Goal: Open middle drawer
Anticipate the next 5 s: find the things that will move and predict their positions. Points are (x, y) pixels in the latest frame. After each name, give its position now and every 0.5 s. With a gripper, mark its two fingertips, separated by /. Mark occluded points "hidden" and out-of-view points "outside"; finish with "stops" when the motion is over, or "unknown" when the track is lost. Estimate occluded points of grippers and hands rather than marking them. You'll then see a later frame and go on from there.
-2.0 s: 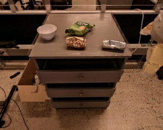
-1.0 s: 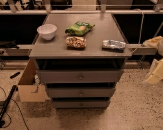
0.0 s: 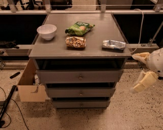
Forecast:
robot gripper: (132, 56)/(131, 91) (130, 59)/(124, 93) (130, 63)/(117, 94) (132, 64)/(114, 92) (130, 67)/(112, 94) (127, 72)/(109, 99) (125, 80)/(108, 105) (125, 82)/(110, 107) (125, 82)/(110, 107) (120, 81)/(107, 108) (113, 81)/(104, 108)

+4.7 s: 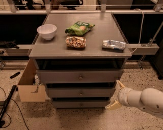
robot gripper: (117, 81)/(105, 108) (111, 81)/(103, 108) (109, 82)/(102, 109) (107, 83)/(101, 109) (104, 84)/(99, 110) (102, 86)/(97, 112) (102, 85)/(97, 110) (102, 84)/(97, 107) (101, 83)/(96, 104) (100, 83)/(95, 102) (99, 83)/(95, 101)

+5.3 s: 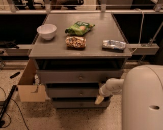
robot gripper: (99, 83)/(95, 104) (100, 83)/(96, 103) (102, 83)/(96, 103) (98, 83)/(92, 103) (97, 84)/(92, 99) (95, 85)/(93, 95) (95, 86)/(93, 94) (96, 88)/(94, 94) (98, 93)/(98, 97) (100, 96)/(100, 99) (100, 96)/(99, 100)

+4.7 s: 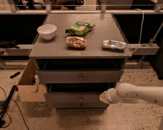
robot gripper: (100, 96)/(99, 99) (100, 95)/(99, 100) (101, 91)/(97, 106) (100, 86)/(95, 110) (99, 86)/(93, 108) (98, 87)/(93, 105) (97, 89)/(93, 103) (96, 93)/(93, 102) (96, 95)/(94, 103) (96, 96)/(94, 104) (96, 97)/(94, 105)

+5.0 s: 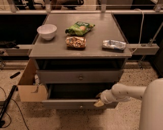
grey drawer with knob: (80, 97) (80, 96) (80, 97) (80, 99) (80, 100) (80, 100) (80, 100) (80, 100) (80, 101) (80, 102) (80, 103)
robot gripper: (96, 97)/(94, 105) (97, 94)/(94, 105) (97, 96)/(95, 106) (97, 100)/(95, 109) (97, 104)/(96, 112) (97, 104)/(96, 112) (97, 104)/(96, 112) (98, 101)/(96, 113) (99, 103)/(97, 115) (99, 107)/(98, 117) (99, 108)/(98, 118)

